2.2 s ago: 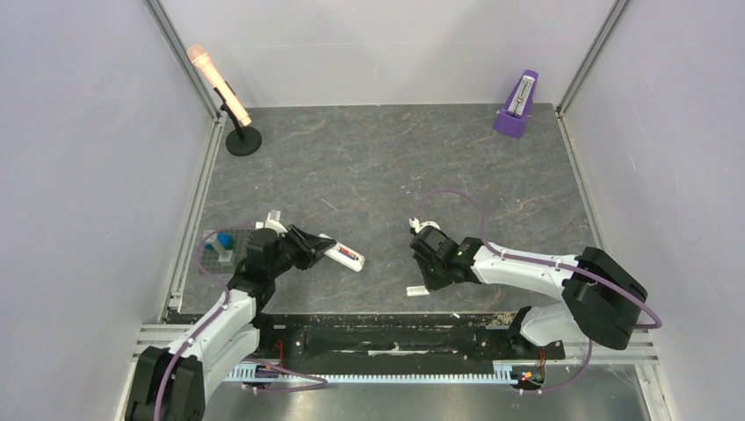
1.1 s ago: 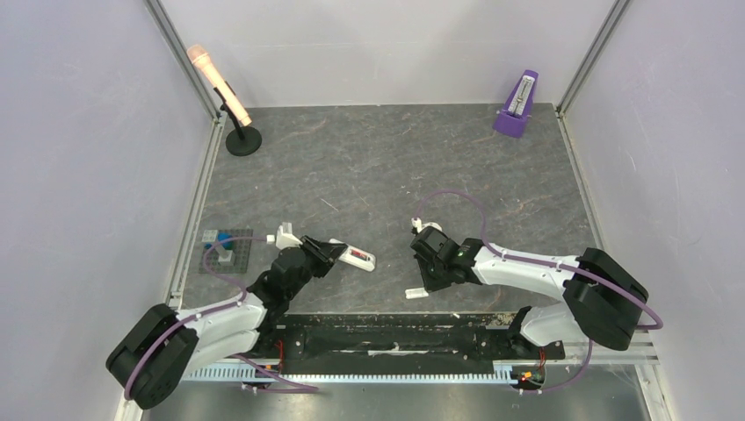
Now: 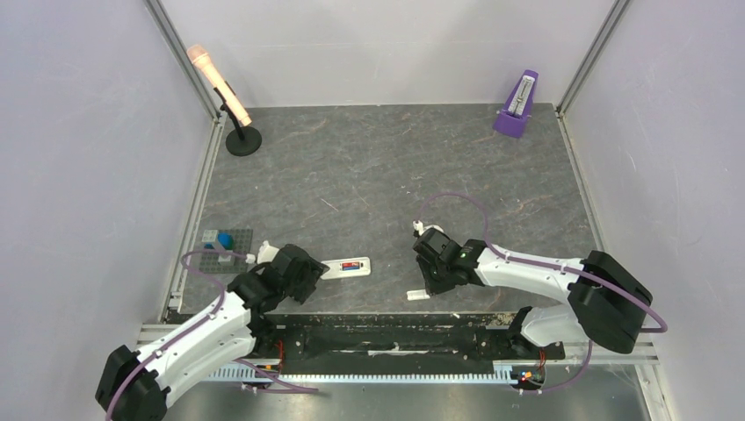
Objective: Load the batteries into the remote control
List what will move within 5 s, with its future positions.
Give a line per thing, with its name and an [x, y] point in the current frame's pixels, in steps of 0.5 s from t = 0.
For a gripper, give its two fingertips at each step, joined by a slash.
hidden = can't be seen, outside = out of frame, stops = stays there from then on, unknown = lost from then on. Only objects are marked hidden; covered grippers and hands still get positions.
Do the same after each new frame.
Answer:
small white battery cover: [418, 294] [418, 298] [406, 274] [388, 247] [386, 245] [382, 229] [381, 213] [381, 211] [382, 210] [391, 201] [396, 197]
robot's left gripper: [314, 285]/[326, 267] [312, 279]/[325, 262] [351, 252]/[364, 244] [381, 248]/[390, 247] [383, 246]/[383, 246] [380, 228]/[380, 228] [380, 213]/[380, 213] [381, 207]/[382, 211] [366, 194]/[383, 216] [378, 203]/[386, 199] [391, 196]/[393, 193]
robot's right gripper: [428, 290]/[432, 289] [428, 290]/[428, 290] [415, 267]/[415, 267] [393, 244]/[393, 244] [393, 243]/[393, 243] [393, 216]/[407, 225] [382, 202]/[389, 215] [382, 202]/[383, 203] [385, 201]/[385, 202] [393, 182]/[393, 183] [398, 186]/[398, 187]

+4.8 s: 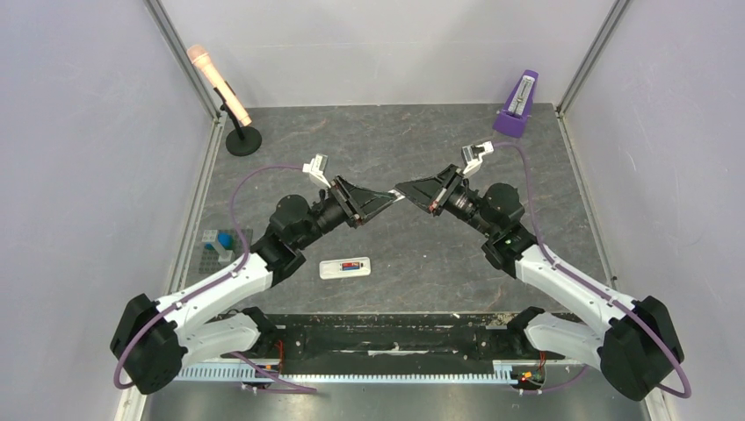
small white battery cover: [396, 195] [396, 199] [392, 208] [388, 217] [385, 226] [385, 226] [384, 227] [384, 227] [383, 229] [376, 236] [363, 249]
robot's left gripper: [393, 198]/[395, 195] [392, 196]/[392, 196] [381, 213]/[381, 213] [382, 223]/[382, 223] [381, 223]/[381, 223] [381, 223]/[381, 223] [380, 225]/[380, 225] [380, 225]/[380, 225] [378, 228]/[379, 227] [353, 234]/[368, 225] [322, 265]/[336, 257]
robot's right gripper: [397, 185]/[397, 185] [398, 185]/[399, 189] [387, 207]/[397, 201] [391, 224]/[396, 220] [392, 229]/[396, 228] [391, 231]/[398, 230] [390, 225]/[395, 226] [390, 224]/[393, 224] [392, 226]/[392, 226] [390, 241]/[391, 241] [374, 267]/[375, 267]

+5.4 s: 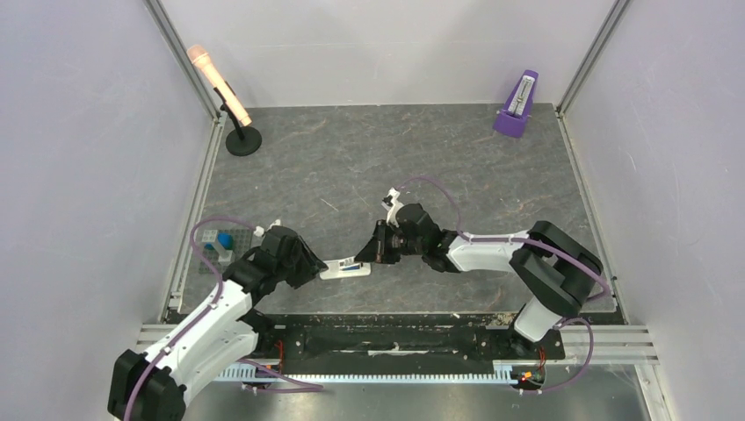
robot's left gripper: [315, 274]/[325, 266] [317, 272]/[326, 265] [323, 271]/[331, 264] [334, 265]/[339, 261] [335, 265]/[339, 261] [335, 265]/[339, 262] [335, 264]/[339, 261] [336, 263]/[340, 260] [336, 263]/[340, 260] [333, 256]/[339, 252] [327, 270]/[327, 270]
robot's right gripper: [358, 258]/[358, 259] [359, 260]/[359, 260] [358, 261]/[358, 261] [358, 260]/[360, 261] [358, 260]/[363, 261] [358, 259]/[365, 259] [360, 260]/[363, 260] [360, 261]/[363, 260] [359, 259]/[364, 257] [361, 256]/[377, 250] [378, 269]/[391, 263]

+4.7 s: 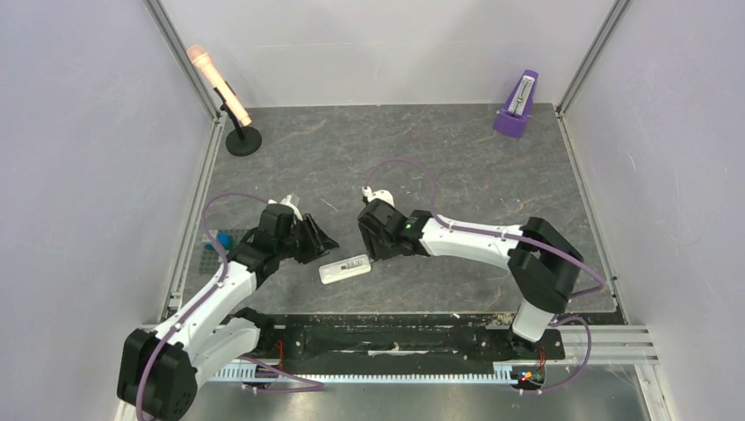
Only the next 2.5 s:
white remote control: [345, 269] [344, 269] [344, 260] [345, 249] stops
small white battery cover: [352, 266] [351, 267] [351, 260] [352, 250] stops
robot's left gripper: [330, 250]/[337, 245] [329, 283]/[329, 283] [330, 276]/[330, 276] [328, 249]/[329, 249] [291, 216]/[309, 208] [257, 238]/[282, 231]
robot's right gripper: [372, 254]/[389, 248] [373, 276]/[384, 270] [361, 272]/[372, 267] [359, 258]/[373, 253] [425, 228]/[461, 224] [486, 210]/[526, 216]

